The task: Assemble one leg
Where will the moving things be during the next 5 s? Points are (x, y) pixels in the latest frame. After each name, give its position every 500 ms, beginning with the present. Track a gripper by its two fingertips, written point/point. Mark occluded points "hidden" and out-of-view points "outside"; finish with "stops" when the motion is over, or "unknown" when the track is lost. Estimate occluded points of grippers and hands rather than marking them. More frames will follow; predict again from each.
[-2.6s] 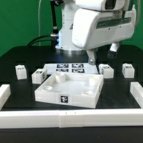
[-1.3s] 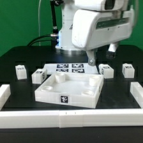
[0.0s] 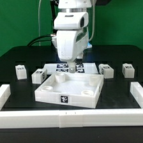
white square tabletop: (71, 88) (71, 88) (71, 88) (71, 88) (79, 90) (91, 92) (105, 94) (106, 95) (109, 97) stops
gripper: (73, 72)/(79, 65) (77, 81)/(80, 74) (77, 82)/(80, 75) (78, 79)/(78, 78) (78, 79)/(78, 78) (84, 83)/(84, 82) (96, 85)/(96, 84) (101, 86)/(101, 85) (102, 87)/(102, 87) (103, 89)/(101, 86) (104, 91)/(100, 84)

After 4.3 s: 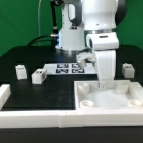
gripper: (102, 87)/(102, 87) (104, 90)/(100, 84) (104, 91)/(100, 84) (102, 75)/(101, 70) (100, 74)/(103, 69) (90, 73)/(106, 69) (96, 71)/(117, 69) (114, 69)/(134, 67) (119, 68)/(139, 66) (116, 67)/(136, 65) (119, 64)/(138, 63)

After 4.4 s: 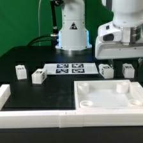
white table leg with tags: (128, 71) hidden hidden hidden hidden hidden hidden (132, 50) (135, 52) (135, 51) (134, 54)
gripper: (116, 67)/(136, 66) (118, 64)/(137, 63) (119, 68)/(138, 67) (119, 70)/(138, 70) (121, 71)/(135, 70) (124, 71)/(132, 70) (124, 66)/(132, 66) (128, 49)/(137, 49) (131, 53)/(141, 52) (129, 50)/(139, 49) (130, 51)/(140, 50)

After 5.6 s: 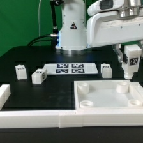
white table leg with tags: (131, 61) (130, 64) (134, 74) (133, 78) (136, 83) (135, 88) stops
gripper: (125, 61)/(136, 59) (124, 64)/(135, 62) (129, 73)/(140, 71) (128, 78)/(139, 76) (129, 82)/(141, 80) (128, 87)/(140, 85) (128, 89)/(140, 87) (121, 90)/outside (125, 79)/outside (123, 83)/outside (122, 85)/outside

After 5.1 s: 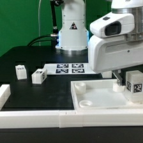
gripper: (125, 84)/outside (128, 83)/(141, 81) (127, 83)/(141, 83) (133, 82)/outside (132, 80)/outside (126, 81)/outside (122, 86)/outside (122, 88)/outside (127, 87)/(139, 85) (130, 85)/(142, 87) (134, 84)/(141, 88)

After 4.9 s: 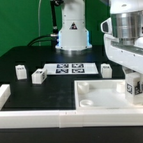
white table leg with tags: (135, 90) (136, 90) (136, 90) (137, 90) (138, 90) (137, 90) (136, 90) (136, 90) (136, 90) (137, 90) (137, 91)
gripper: (133, 84)/(141, 88) (127, 83)/outside (123, 87)/outside (126, 88)/outside (131, 88)/outside (132, 87)/outside (136, 87)/outside (130, 84)/outside (123, 89)/outside (125, 90)/outside (131, 90)/outside

